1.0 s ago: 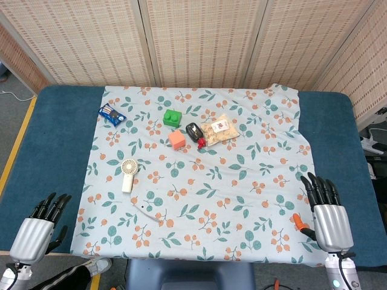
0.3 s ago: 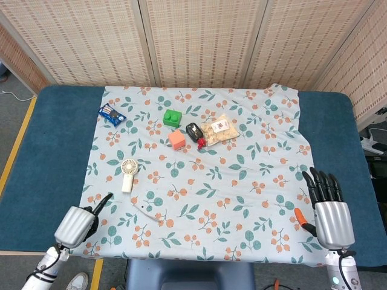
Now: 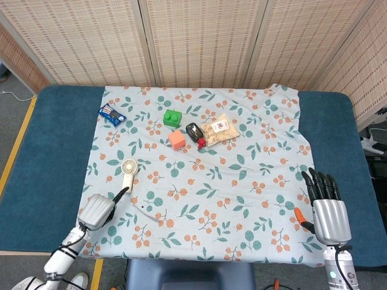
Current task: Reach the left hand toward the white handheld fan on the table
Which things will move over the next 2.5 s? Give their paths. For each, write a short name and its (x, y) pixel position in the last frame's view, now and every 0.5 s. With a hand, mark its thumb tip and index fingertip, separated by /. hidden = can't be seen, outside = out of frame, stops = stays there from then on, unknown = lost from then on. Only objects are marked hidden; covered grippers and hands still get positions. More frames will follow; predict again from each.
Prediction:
left robot hand: (112, 207)/(128, 188) (115, 197)/(129, 177) (114, 196)/(128, 175) (113, 196)/(127, 175) (110, 196)/(124, 175) (80, 211)/(93, 186)

